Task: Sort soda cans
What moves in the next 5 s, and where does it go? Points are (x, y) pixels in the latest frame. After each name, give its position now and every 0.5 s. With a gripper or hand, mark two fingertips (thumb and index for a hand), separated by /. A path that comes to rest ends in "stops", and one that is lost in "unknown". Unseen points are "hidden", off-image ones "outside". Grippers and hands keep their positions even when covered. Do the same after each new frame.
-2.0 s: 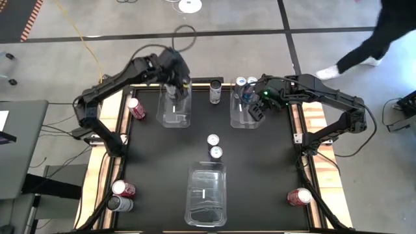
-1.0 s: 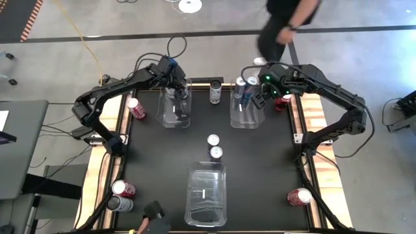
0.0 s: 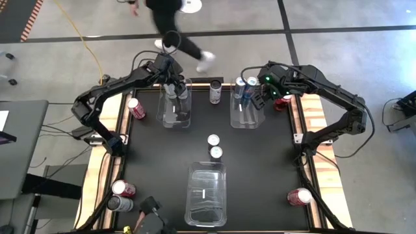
hand on the left: (153, 228)/(142, 213) (140, 233)/(129, 227) outside outside outside outside outside outside outside outside outside
robot's left gripper: (179, 72)/(186, 83) (173, 68)/(180, 80) (157, 92)/(165, 104) (143, 129)/(149, 139) (121, 165)/(131, 172) (105, 180)/(118, 190) (106, 191)/(122, 204) (101, 196)/(116, 209) (105, 197)/(120, 209) (104, 202)/(117, 214) (111, 206)/(121, 214)
robot's right gripper: (253, 98)/(264, 91) (238, 99)/(246, 91) (229, 106)/(232, 94) (217, 103)/(219, 91) (215, 101)/(218, 89) (213, 106)/(215, 94) (210, 110)/(211, 97) stops

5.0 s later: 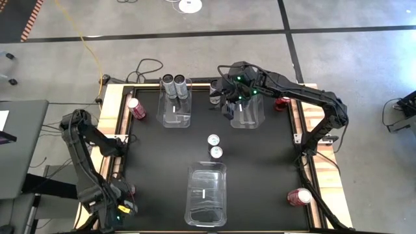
tall silver can: (124, 207) (133, 204) (151, 174) (166, 141) (176, 108) (173, 100) (170, 98) stops
robot's left gripper: (111, 206)/(121, 214) (120, 200)/(129, 207) (140, 175)/(148, 181) (153, 135)/(159, 141) (167, 100)/(174, 107) (163, 89)/(170, 96) (162, 94)/(168, 101) (164, 94)/(170, 102) (162, 92)/(171, 102) (162, 88)/(171, 99) (158, 87)/(168, 98)
robot's right gripper: (209, 109)/(210, 96) (209, 109)/(210, 96) (214, 112)/(215, 100) (217, 106)/(219, 95) (220, 112)/(222, 100) (223, 114)/(226, 103) (224, 115)/(227, 103) (221, 112)/(225, 101) (221, 112)/(225, 101) (222, 108)/(226, 97) (220, 106)/(224, 95)

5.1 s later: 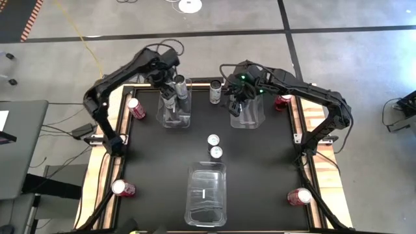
hand on the right: outside outside (239, 232)/(249, 219) (242, 232)/(252, 219) stops
robot's left gripper: (156, 85)/(167, 96) (161, 75)/(172, 87) (162, 81)/(172, 94) (162, 81)/(171, 94) (162, 80)/(171, 94) (162, 81)/(172, 94) (162, 80)/(172, 94) (163, 78)/(173, 91) (164, 76)/(174, 89) (161, 72)/(172, 85) (154, 74)/(168, 85)
robot's right gripper: (220, 106)/(224, 94) (218, 91)/(224, 81) (214, 90)/(221, 81) (216, 87)/(223, 78) (219, 87)/(226, 78) (215, 91)/(224, 80) (217, 91)/(225, 80) (218, 92)/(224, 81) (218, 93)/(224, 82) stops

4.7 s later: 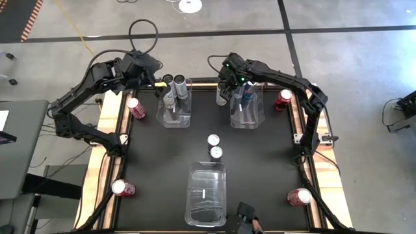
tall silver can: (222, 94) (222, 98) (206, 96) (190, 95) (181, 99) (180, 99) (180, 98) (180, 96) (181, 96) stops
hand on the right: (244, 232)/(254, 220) (245, 233)/(253, 226) outside outside outside (188, 233)/(196, 228) (188, 233)/(197, 225) (188, 233)/(198, 221) (189, 233)/(198, 223) stops
robot's left gripper: (157, 69)/(170, 82) (152, 77)/(166, 87) (153, 78)/(167, 86) (154, 81)/(166, 95) (146, 81)/(158, 95) (146, 78)/(157, 93) (146, 79)/(158, 93) (145, 81)/(156, 95) (145, 81)/(157, 95) (146, 81)/(158, 95) (146, 84)/(157, 98)
robot's right gripper: (220, 92)/(225, 83) (219, 95)/(224, 86) (202, 93)/(206, 82) (183, 92)/(187, 81) (178, 99)/(182, 89) (174, 95)/(178, 85) (176, 97)/(180, 86) (177, 92)/(181, 82) (177, 92)/(182, 84) (177, 90)/(183, 82) (173, 96)/(182, 84)

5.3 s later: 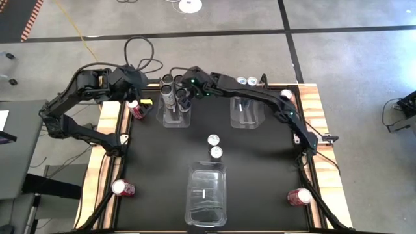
robot's left gripper: (147, 86)/(157, 101) (144, 86)/(154, 101) (140, 102)/(151, 113) (144, 107)/(155, 117) (144, 107)/(155, 117) (144, 106)/(154, 116) (151, 103)/(159, 116) (174, 114)/(179, 128) (194, 123)/(196, 138) (192, 127)/(193, 142) (200, 130)/(196, 147)
robot's right gripper: (177, 95)/(186, 83) (183, 111)/(190, 100) (183, 105)/(190, 97) (182, 103)/(188, 96) (180, 99)/(186, 92) (180, 102)/(185, 94) (198, 116)/(201, 106) (206, 138)/(209, 127) (218, 141)/(219, 129) (222, 142)/(224, 130) (232, 145)/(239, 136)

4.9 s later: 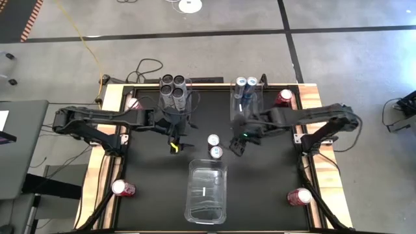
slim can with silver top: (213, 142) (213, 142) (213, 142) (213, 142) (215, 140) (217, 138) (216, 137) (215, 138) (215, 137) (216, 137) (219, 133)
robot's left gripper: (198, 129)/(195, 146) (205, 128)/(201, 144) (212, 132)/(207, 147) (216, 133)/(212, 148) (218, 127)/(217, 140) (218, 130)/(217, 141) (218, 133)/(216, 144) (216, 133)/(215, 144) (215, 138)/(213, 148) (215, 136)/(214, 147) (211, 127)/(211, 138)
robot's right gripper: (230, 143)/(236, 133) (238, 148)/(246, 139) (238, 144)/(246, 135) (235, 135)/(245, 128) (226, 141)/(234, 132) (220, 139)/(226, 129) (216, 141)/(223, 127) (214, 145)/(220, 132) (211, 143)/(216, 132) (213, 142)/(218, 132) (215, 137)/(219, 128)

